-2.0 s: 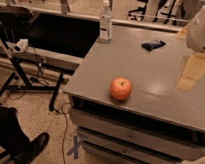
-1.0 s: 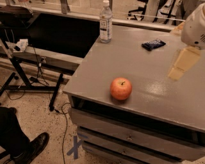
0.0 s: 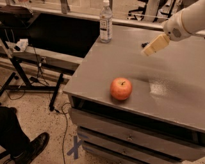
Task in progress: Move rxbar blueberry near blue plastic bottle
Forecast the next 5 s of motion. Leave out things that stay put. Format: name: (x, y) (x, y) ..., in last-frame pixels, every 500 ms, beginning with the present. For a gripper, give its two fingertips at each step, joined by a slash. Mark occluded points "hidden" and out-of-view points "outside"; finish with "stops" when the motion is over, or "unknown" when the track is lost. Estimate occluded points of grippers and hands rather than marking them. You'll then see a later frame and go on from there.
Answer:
robot gripper with yellow fingers: (144, 54)/(161, 25) (142, 49)/(161, 24) (143, 48)/(160, 25) (150, 45)/(159, 29) (150, 46)/(156, 32) (149, 49)/(152, 35) (146, 49)/(150, 36) (147, 49)/(152, 38) (149, 48)/(153, 41) (151, 47)/(153, 42) (151, 47)/(153, 42)

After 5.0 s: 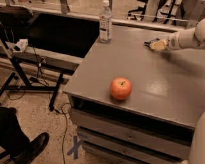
dark blue RXBAR snack bar: (154, 44) (149, 40) (138, 30) (128, 22) (125, 29) (123, 34) (121, 40) (117, 42) (116, 42) stops
robot gripper with yellow fingers: (151, 47)/(153, 42) (147, 43)/(150, 39) (137, 33)/(140, 28) (127, 26)/(130, 20) (124, 31)/(128, 25) (122, 36)/(126, 31) (120, 41)/(124, 36) (116, 43)/(120, 38) (115, 45)/(119, 39) (115, 48)/(124, 34) (124, 45)/(135, 29)

